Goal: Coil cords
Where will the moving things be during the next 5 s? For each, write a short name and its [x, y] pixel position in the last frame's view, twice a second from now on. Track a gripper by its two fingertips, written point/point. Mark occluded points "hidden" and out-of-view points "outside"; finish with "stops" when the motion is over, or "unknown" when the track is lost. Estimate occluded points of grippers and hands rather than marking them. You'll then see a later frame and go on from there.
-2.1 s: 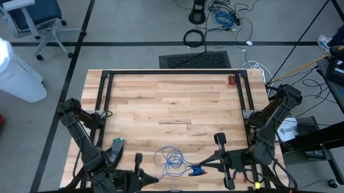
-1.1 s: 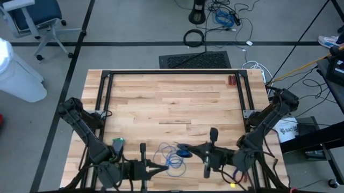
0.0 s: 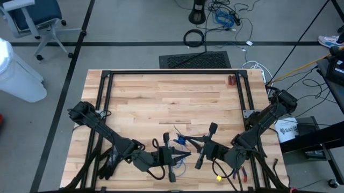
blue cord winder: [181, 140] [181, 140] [183, 142] [189, 148] [196, 155] [200, 159] stops
robot's left gripper: [191, 153]/[191, 153] [191, 152]/[191, 152] [191, 151]/[191, 151] [190, 151]/[190, 152] [188, 157]/[188, 163] [193, 166]/[193, 172] [196, 160]/[197, 165] [195, 157]/[196, 162] [195, 154]/[196, 159] [194, 154]/[195, 159] [194, 156]/[194, 156]
robot's right gripper: [186, 137]/[186, 137] [186, 137]/[186, 137] [187, 139]/[187, 139] [193, 146]/[193, 146] [201, 150]/[201, 150] [206, 154]/[206, 154] stops

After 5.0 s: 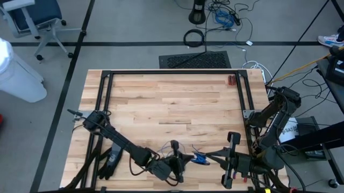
blue cord winder: [200, 159] [200, 159] [200, 160] [194, 158] [188, 154] [182, 145] [181, 140] [181, 137] [181, 136] [183, 137] [188, 141]
robot's left gripper: [194, 156]/[194, 156] [184, 147]/[184, 147] [165, 141]/[165, 141] [159, 143]/[159, 143] [156, 148]/[156, 148] [167, 144]/[167, 144] [173, 133]/[173, 133] [179, 142]/[179, 142] [191, 151]/[191, 151] [192, 148]/[192, 148] [190, 146]/[190, 146]
robot's right gripper: [206, 154]/[206, 154] [206, 155]/[206, 155] [205, 155]/[205, 155] [199, 154]/[199, 154] [191, 150]/[191, 150] [185, 142]/[185, 142] [184, 135]/[184, 135] [185, 131]/[185, 131] [184, 131]/[184, 131] [186, 135]/[186, 135] [195, 141]/[195, 141]

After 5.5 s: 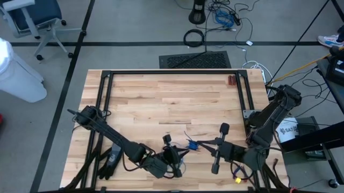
blue cord winder: [193, 145] [199, 150] [205, 155] [205, 155] [205, 155] [205, 155] [205, 155] [205, 155] [203, 157] [194, 153] [184, 147]
robot's left gripper: [189, 149]/[189, 151] [189, 152]/[190, 157] [184, 159]/[185, 164] [183, 162]/[183, 167] [187, 161]/[188, 166] [190, 162]/[190, 168] [190, 160]/[190, 164] [186, 158]/[186, 158] [171, 152]/[171, 152] [166, 151]/[166, 151] [167, 153]/[167, 153]
robot's right gripper: [197, 142]/[197, 142] [205, 146]/[205, 146] [209, 151]/[209, 151] [209, 151]/[209, 151] [209, 151]/[209, 151] [209, 151]/[209, 151] [209, 151]/[209, 151] [209, 151]/[209, 151] [207, 151]/[207, 151] [197, 148]/[197, 148] [186, 141]/[186, 141]

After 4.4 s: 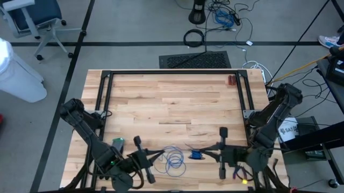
blue cord winder: [196, 155] [184, 147] [182, 144] [180, 141] [180, 139] [181, 141] [182, 143] [187, 146] [193, 150] [199, 154] [201, 155]
thin blue cord: [173, 160] [173, 160] [174, 160] [175, 159] [177, 159] [177, 160] [177, 161] [178, 162] [179, 162] stops
robot's left gripper: [165, 150]/[165, 150] [167, 152]/[167, 152] [170, 153]/[170, 153] [186, 154]/[186, 154] [191, 153]/[191, 154] [191, 155]/[191, 155] [193, 153]/[193, 153] [191, 153]/[192, 155] [190, 159]/[190, 164] [196, 164]/[196, 169] [201, 164]/[201, 169]
robot's right gripper: [200, 150]/[200, 150] [187, 144]/[187, 144] [186, 138]/[186, 138] [183, 137]/[183, 137] [184, 135]/[184, 135] [185, 137]/[185, 137] [187, 139]/[187, 139] [192, 141]/[192, 141] [201, 147]/[201, 147] [205, 150]/[205, 150] [206, 151]/[206, 151]

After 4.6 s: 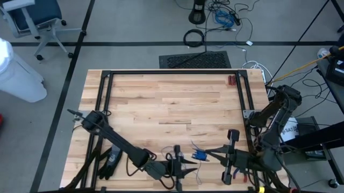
blue cord winder: [200, 155] [201, 155] [201, 155] [201, 155] [201, 155] [201, 155] [200, 155] [200, 158] [200, 161] [199, 162] [196, 162]
robot's left gripper: [197, 164]/[198, 169] [201, 163]/[201, 168] [201, 160]/[202, 168] [202, 158]/[203, 166] [203, 158]/[204, 166] [203, 159]/[203, 160] [200, 157]/[200, 157] [188, 153]/[188, 153] [181, 153]/[181, 153] [179, 153]/[179, 153] [178, 155]/[178, 155]
robot's right gripper: [206, 151]/[206, 151] [206, 151]/[206, 151] [206, 151]/[206, 151] [206, 151]/[206, 151] [206, 151]/[206, 151] [206, 151]/[206, 151] [206, 152]/[206, 152] [206, 152]/[206, 152] [205, 156]/[205, 156] [204, 157]/[204, 157] [198, 157]/[198, 157]

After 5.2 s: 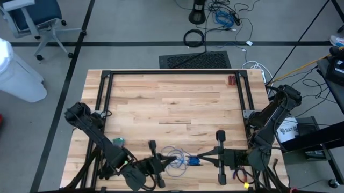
blue cord winder: [194, 161] [193, 159] [190, 156] [186, 146] [185, 137] [185, 134] [184, 133] [185, 135] [187, 138] [187, 140] [191, 143]
robot's left gripper: [177, 157]/[177, 157] [176, 158]/[176, 159] [173, 156]/[173, 156] [176, 153]/[176, 153] [186, 141]/[186, 141] [189, 141]/[189, 141] [192, 143]/[193, 146] [192, 147]/[193, 150] [198, 152]/[199, 156] [199, 154]/[199, 157] [196, 163]/[196, 167]
robot's right gripper: [197, 156]/[197, 156] [196, 154]/[196, 154] [193, 150]/[193, 150] [188, 143]/[188, 143] [191, 133]/[191, 133] [188, 129]/[188, 129] [188, 129]/[188, 129] [189, 132]/[189, 132] [190, 133]/[190, 133] [190, 136]/[190, 136] [194, 138]/[194, 138]

